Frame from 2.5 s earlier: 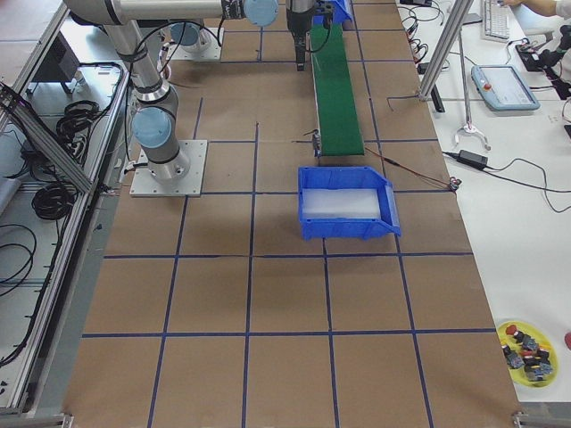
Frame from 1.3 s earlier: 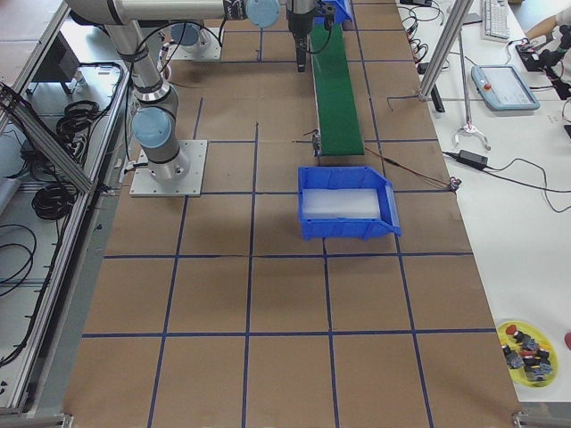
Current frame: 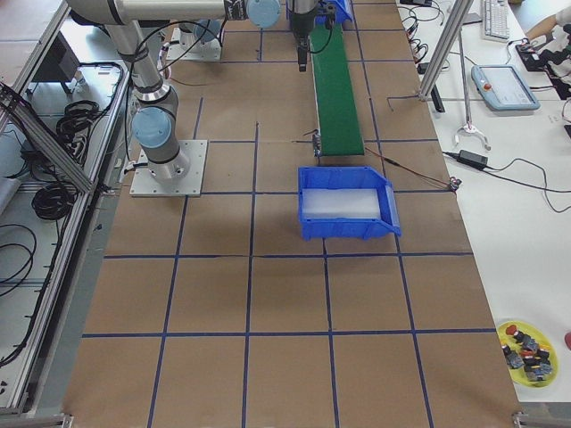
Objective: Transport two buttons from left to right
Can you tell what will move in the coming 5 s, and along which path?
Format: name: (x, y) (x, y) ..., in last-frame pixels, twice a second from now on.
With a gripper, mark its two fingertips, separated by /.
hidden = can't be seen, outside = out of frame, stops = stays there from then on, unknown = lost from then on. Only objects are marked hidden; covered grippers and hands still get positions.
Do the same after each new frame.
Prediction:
robot's left gripper: outside outside outside (298, 0)/(299, 9) (298, 4)/(299, 14) (299, 6)/(300, 14) (301, 7)/(301, 11) outside outside outside outside
robot's right gripper: (302, 54)/(302, 71) (303, 54)/(303, 71) (302, 54)/(302, 72) (303, 54)/(303, 71) (304, 54)/(305, 71) (306, 55)/(306, 72) (309, 52)/(309, 69) (313, 51)/(313, 69) stops

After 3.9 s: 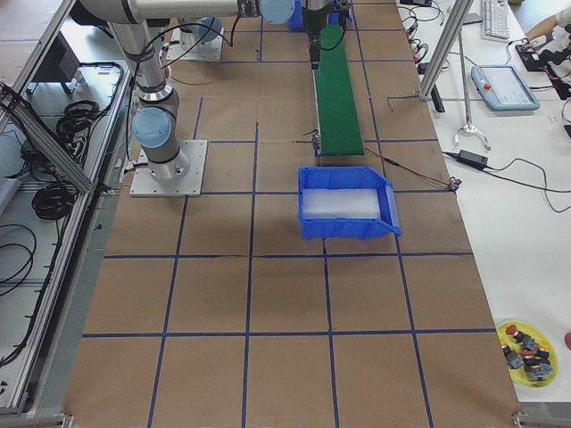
yellow-capped push button: hidden hidden hidden hidden hidden (327, 36) (327, 38) (327, 41) (327, 43) (328, 46) (328, 49)
robot's left gripper: outside outside outside (321, 6)/(323, 11) (324, 28)/(327, 32) (322, 35)/(325, 39) (325, 22)/(331, 32) outside/(328, 7) outside outside outside

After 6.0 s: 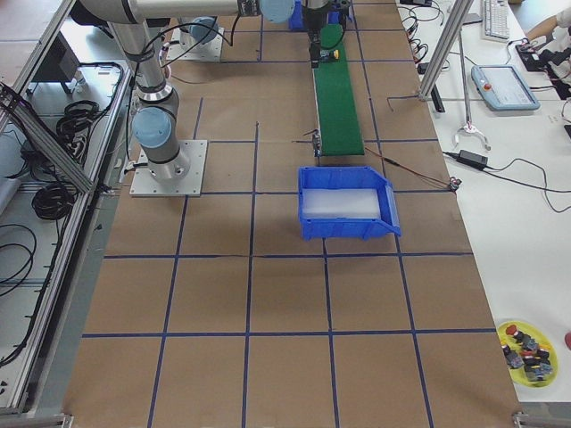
yellow-capped push button: (329, 55) (330, 58) (330, 62) (330, 65) (331, 68) (331, 71) (332, 75) (332, 78) (333, 82) (333, 85) (334, 89)
robot's left gripper: outside (326, 2)/(328, 10) (325, 4)/(326, 13) (326, 7)/(326, 10) outside outside outside outside (329, 8)/(330, 12) (327, 21)/(329, 25) (328, 26)/(329, 30)

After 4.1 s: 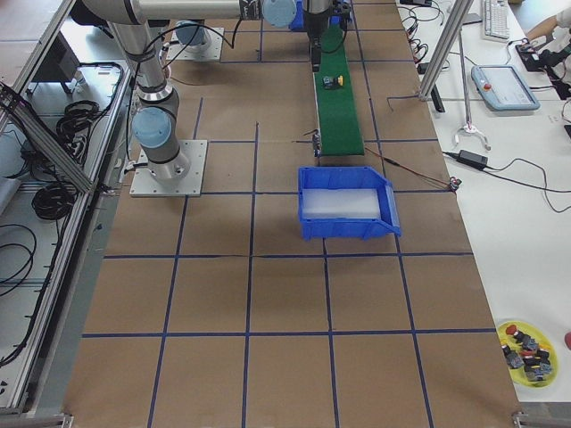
yellow-capped push button: (333, 82) (333, 86) (334, 89) (335, 93) (335, 97) (335, 101) (336, 104) (337, 108) (338, 112) (339, 115) (341, 118)
robot's left gripper: (328, 10)/(330, 14) (327, 23)/(329, 27) (328, 26)/(329, 30) (329, 14)/(333, 25) outside/(328, 8) outside outside stops
robot's right gripper: (315, 54)/(315, 71) (316, 55)/(317, 72) (317, 54)/(317, 72) (317, 54)/(318, 72) (317, 58)/(317, 76) (328, 72)/(329, 89) (340, 85)/(341, 102) (344, 91)/(345, 108) (335, 100)/(336, 117) (333, 109)/(333, 125) (334, 116)/(334, 125)

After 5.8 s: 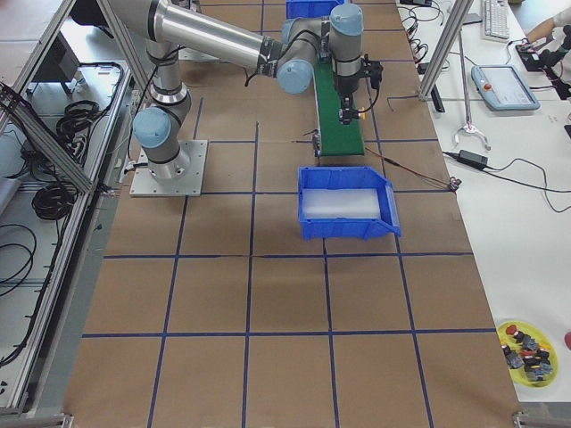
yellow-capped push button: (352, 115) (359, 152) (351, 184) (341, 203) (333, 204) (325, 205) stops
red-capped push button: hidden hidden hidden (330, 66) (331, 69) (331, 73) (332, 76) (333, 79) (333, 82) (334, 86) (334, 89)
robot's right gripper: (346, 114)/(346, 122) (353, 149)/(355, 159) (347, 186)/(350, 196) (333, 202)/(334, 212) (322, 203)/(323, 213) (319, 201)/(321, 214) (323, 194)/(326, 217) (332, 182)/(335, 205) (335, 151)/(334, 176) (342, 118)/(341, 139) (339, 88)/(338, 107)

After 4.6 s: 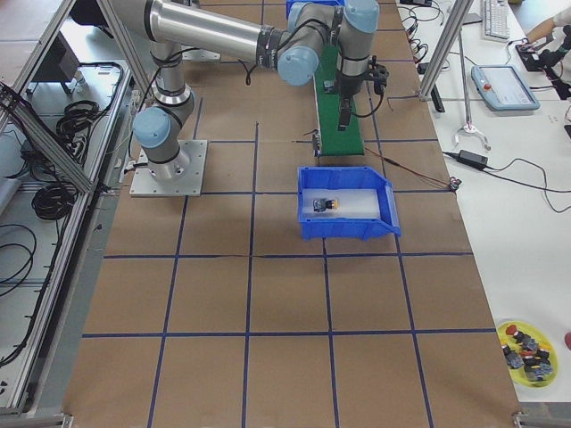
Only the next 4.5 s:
red-capped push button: (334, 86) (334, 90) (335, 93) (336, 97) (336, 100) (336, 103) (337, 106) (337, 110) (337, 113) (338, 116)
robot's right gripper: (342, 109)/(341, 130) (338, 84)/(336, 102) (333, 83)/(331, 101) (336, 94)/(334, 112) (339, 100)/(337, 118) (339, 102)/(337, 120) (340, 103)/(338, 121) (338, 103)/(336, 121) (335, 103)/(333, 121) (333, 104)/(332, 122)

